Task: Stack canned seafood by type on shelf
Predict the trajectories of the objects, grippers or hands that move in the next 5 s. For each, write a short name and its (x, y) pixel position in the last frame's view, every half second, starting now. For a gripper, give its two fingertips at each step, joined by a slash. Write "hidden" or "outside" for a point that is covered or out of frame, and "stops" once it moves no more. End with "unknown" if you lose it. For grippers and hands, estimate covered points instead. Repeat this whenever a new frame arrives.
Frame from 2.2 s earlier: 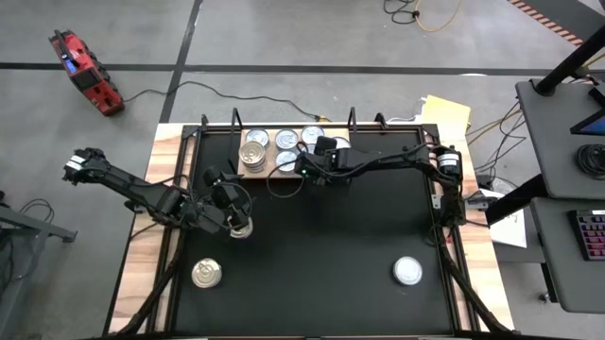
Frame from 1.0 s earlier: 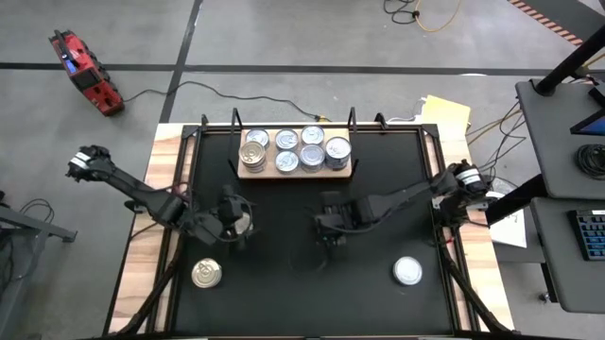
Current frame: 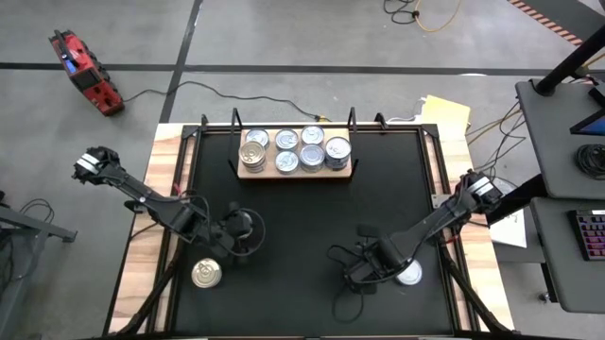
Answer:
gold-lidded can with pink label: (241, 227) (241, 227) (241, 227) (246, 227) (266, 243) (270, 247) (270, 247) (270, 247) (270, 247) (268, 246) (265, 245)
left gripper: (243, 219)/(233, 238) (237, 219)/(231, 237) (232, 221)/(229, 233) (235, 225)/(233, 233) (254, 240)/(253, 248) (259, 245)/(258, 252) (258, 246)/(258, 253) stops
right gripper: (352, 255)/(357, 262) (350, 260)/(354, 266) (346, 262)/(350, 267) (344, 261)/(347, 267) (330, 255)/(333, 261) (315, 249)/(317, 255) (301, 243)/(303, 249) (286, 237)/(288, 243) (285, 237)/(287, 242) (284, 239)/(286, 244) (279, 241)/(281, 246)

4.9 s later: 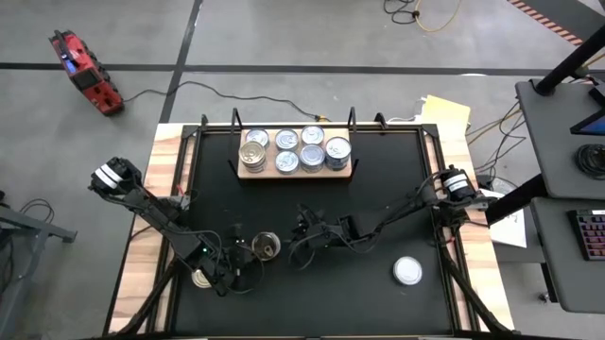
gold-lidded can with pink label: (266, 246) (264, 245) (261, 245) (258, 245) (255, 246) (255, 244) (256, 242) (259, 241) (267, 239) (291, 233) (297, 229)
left gripper: (254, 246)/(256, 254) (253, 246)/(255, 254) (251, 247)/(253, 254) (248, 247)/(252, 255) (246, 247)/(251, 255) (245, 247)/(251, 254) (246, 246)/(252, 254) (248, 245)/(254, 253) (252, 246)/(257, 253) (261, 251)/(264, 255) (266, 239)/(265, 243)
right gripper: (282, 240)/(284, 245) (269, 245)/(273, 250) (267, 246)/(270, 251) (267, 245)/(270, 251) (267, 244)/(269, 251) (265, 241)/(270, 251) (264, 239)/(269, 250) (261, 235)/(266, 249) (264, 231)/(269, 247) (290, 225)/(295, 242) (297, 224)/(301, 235)

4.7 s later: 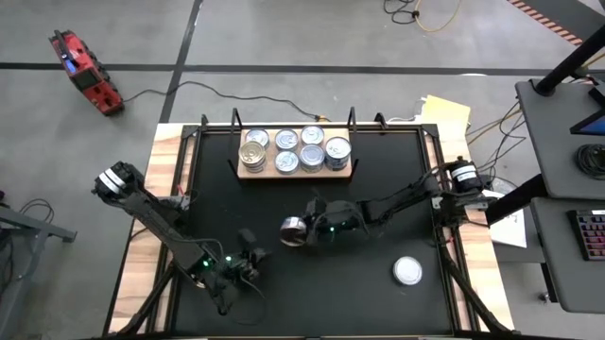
gold-lidded can with pink label: (294, 231) (299, 227) (304, 224) (298, 234) (297, 237) (288, 237) (286, 239) (280, 232) (278, 230) (275, 229) (263, 210)
left gripper: (267, 250)/(268, 254) (266, 228)/(263, 233) (266, 209)/(260, 215) (280, 231)/(274, 236) (285, 240)/(281, 242) (287, 242)/(282, 243) (287, 245)/(282, 245) (282, 237)/(278, 241) (279, 234)/(275, 239) (276, 233)/(273, 237) (264, 214)/(262, 219)
right gripper: (296, 225)/(299, 239) (298, 224)/(302, 232) (299, 224)/(305, 225) (292, 233)/(300, 233) (291, 236)/(298, 236) (283, 236)/(289, 237) (281, 237)/(288, 238) (280, 235)/(285, 238) (281, 234)/(285, 237) (282, 231)/(287, 236) (293, 236)/(298, 239)

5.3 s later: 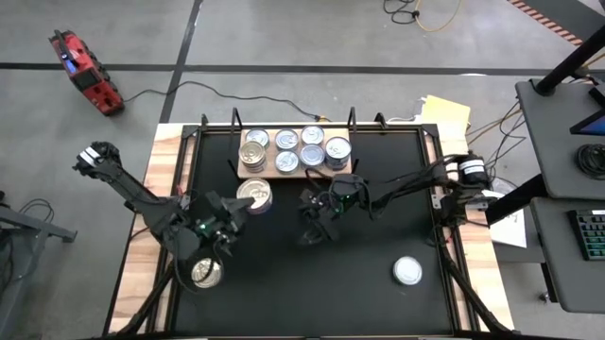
gold-lidded can with pink label: (254, 195) (251, 176) (251, 161) (251, 159) (250, 156) (250, 156) (251, 155) (251, 154) (250, 151) stops
left gripper: (254, 199)/(253, 205) (251, 175)/(251, 184) (253, 161)/(252, 172) (254, 160)/(253, 170) (252, 155)/(253, 166) (252, 153)/(253, 165) (251, 151)/(253, 163) (249, 148)/(252, 162) (246, 145)/(251, 160) (244, 144)/(250, 159) (241, 144)/(250, 162)
right gripper: (301, 240)/(307, 243) (321, 215)/(329, 219) (337, 196)/(342, 204) stops

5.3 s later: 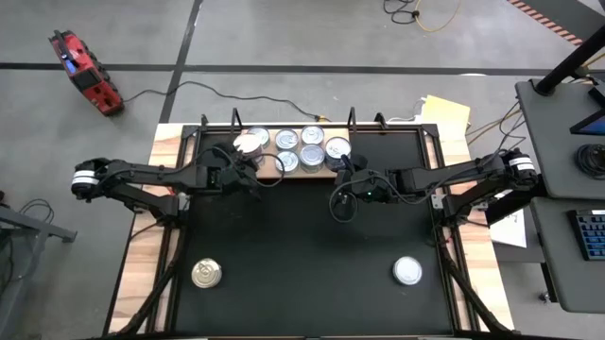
left gripper: (239, 144)/(251, 163) (237, 145)/(251, 166) (235, 158)/(249, 180) (234, 188)/(243, 210) (233, 218)/(236, 241) (224, 249)/(222, 270) (219, 257)/(217, 277) (223, 256)/(223, 273) (238, 246)/(241, 261) (248, 238)/(251, 247) (251, 236)/(254, 244)
right gripper: (337, 196)/(342, 204) (337, 196)/(342, 204) (337, 201)/(343, 208) (338, 211)/(344, 218) (340, 222)/(344, 228) (340, 229)/(345, 235) (343, 235)/(347, 240) (355, 243)/(360, 249) (384, 257)/(389, 263) (408, 262)/(415, 267) (412, 265)/(418, 271)

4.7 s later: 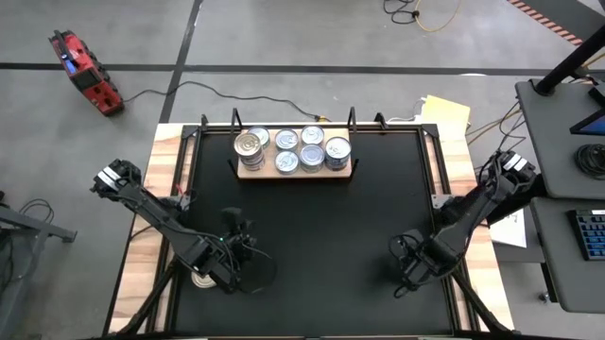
silver can: hidden hidden hidden (346, 248) (335, 247) (325, 246) (314, 246) stops
left gripper: (249, 237)/(252, 246) (253, 236)/(255, 243) (265, 240)/(265, 246) (273, 242)/(273, 248) (283, 243)/(283, 250) (292, 244)/(292, 251) (302, 246)/(302, 252) stops
right gripper: (414, 263)/(421, 269) (410, 266)/(416, 273) (389, 263)/(395, 270) (354, 246)/(359, 253) (345, 244)/(349, 251) (336, 242)/(339, 249) (327, 241)/(329, 247) (324, 243)/(327, 248) (321, 244)/(325, 249) stops

